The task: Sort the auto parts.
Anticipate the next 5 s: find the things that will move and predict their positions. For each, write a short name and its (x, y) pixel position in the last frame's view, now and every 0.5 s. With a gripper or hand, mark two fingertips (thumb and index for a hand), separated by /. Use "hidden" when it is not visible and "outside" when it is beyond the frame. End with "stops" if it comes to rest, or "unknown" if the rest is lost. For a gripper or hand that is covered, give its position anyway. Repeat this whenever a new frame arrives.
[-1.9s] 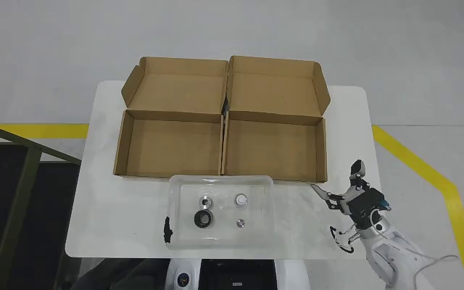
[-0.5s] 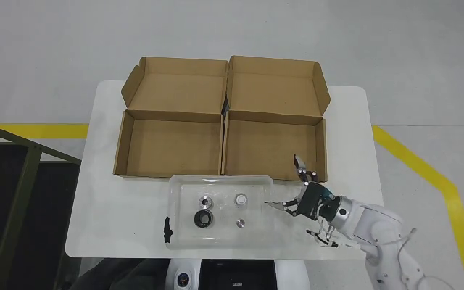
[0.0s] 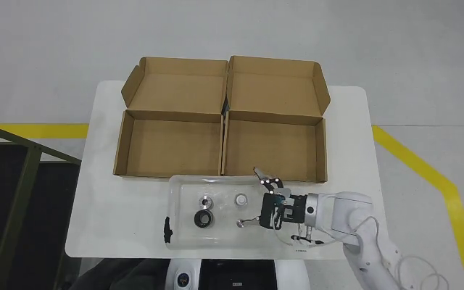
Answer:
white plastic bottle: (241, 201) (241, 201) (241, 201) (241, 201) (241, 201) (242, 191) (248, 170) (257, 149) (266, 135) (257, 131) (251, 132)
robot's right gripper: (243, 225)/(252, 171) (237, 234)/(240, 181) (235, 234)/(237, 184) (235, 218)/(238, 185) (234, 207)/(235, 192) (225, 208)/(226, 190) (230, 179)/(235, 162) (250, 153)/(258, 139) (260, 136)/(269, 124) (246, 135)/(255, 123) (241, 136)/(249, 125)

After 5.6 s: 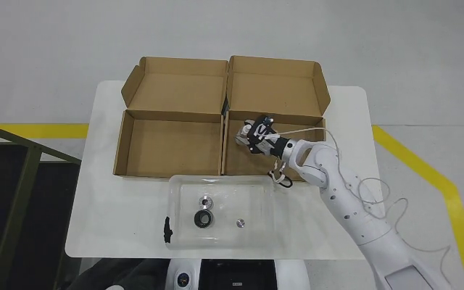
small vial with silver cap: (241, 223) (241, 223) (241, 223) (241, 223) hidden hidden hidden hidden (241, 223) (240, 223) (234, 217)
robot's right gripper: (237, 137)/(244, 126) (231, 150)/(249, 115) (237, 164)/(254, 115) (237, 198)/(247, 143) (239, 228)/(241, 173) (242, 237)/(240, 184) (242, 236)/(239, 188) (241, 238)/(236, 196) (241, 233)/(237, 203) (239, 228)/(237, 215) (231, 219)/(231, 213)

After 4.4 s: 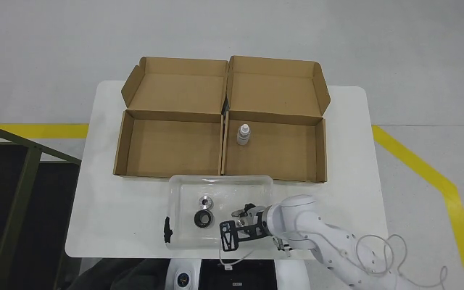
small vial with silver cap: (241, 223) (236, 220) (226, 204) (224, 188) (232, 171) (240, 154) (245, 144) (248, 142) (260, 140) stops
robot's right gripper: (240, 230)/(237, 212) (234, 221)/(233, 215) (221, 209)/(221, 202) (215, 189)/(216, 181) (225, 167)/(229, 159) (235, 156)/(240, 148) (241, 146)/(246, 139) (244, 144)/(247, 138) (254, 144)/(256, 139) stops

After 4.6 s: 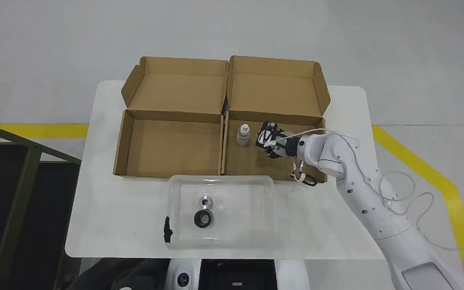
robot's right gripper: (257, 143)/(259, 138) (256, 143)/(258, 138) (253, 149)/(259, 132) (253, 150)/(261, 129) (240, 174)/(246, 149) (213, 209)/(214, 183) (210, 208)/(211, 185) (213, 207)/(213, 187) (207, 210)/(207, 190) (204, 211)/(203, 191) (199, 207)/(199, 194)

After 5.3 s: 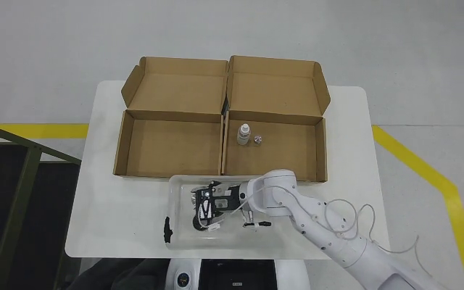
silver metal coupling: (199, 199) (200, 186) (201, 173) (202, 160) (195, 146) (193, 137) hidden hidden hidden hidden hidden
human hand on the left: outside outside outside outside outside (38, 287)/(74, 277) (46, 279)/(80, 271) (58, 268)/(88, 262) (58, 270)/(88, 263) outside outside
robot's right gripper: (196, 207)/(195, 193) (191, 202)/(191, 187) (193, 182)/(195, 166) (195, 168)/(199, 151) (189, 153)/(193, 137) (185, 144)/(189, 131) (191, 141)/(194, 129) (197, 142)/(199, 131) (200, 145)/(203, 132) (189, 145)/(192, 124) (182, 164)/(185, 139)

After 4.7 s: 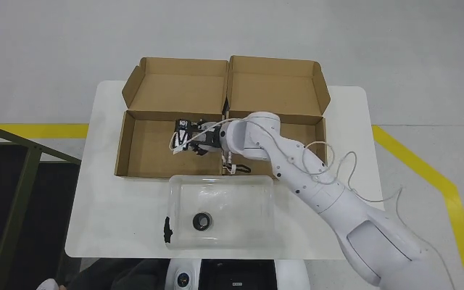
black bearing ring: (202, 222) (202, 222) (202, 222) (202, 222) (202, 222) (201, 220) (196, 216) (197, 204) (194, 192) (194, 175) (193, 158)
robot's right gripper: (183, 148)/(186, 126) (182, 181)/(184, 154) (187, 218)/(186, 190) (200, 235)/(197, 204) (203, 237)/(200, 205) (197, 234)/(194, 209) (193, 227)/(191, 207) (192, 215)/(191, 193) (189, 204)/(189, 180) (187, 187)/(189, 164) (187, 168)/(189, 147)

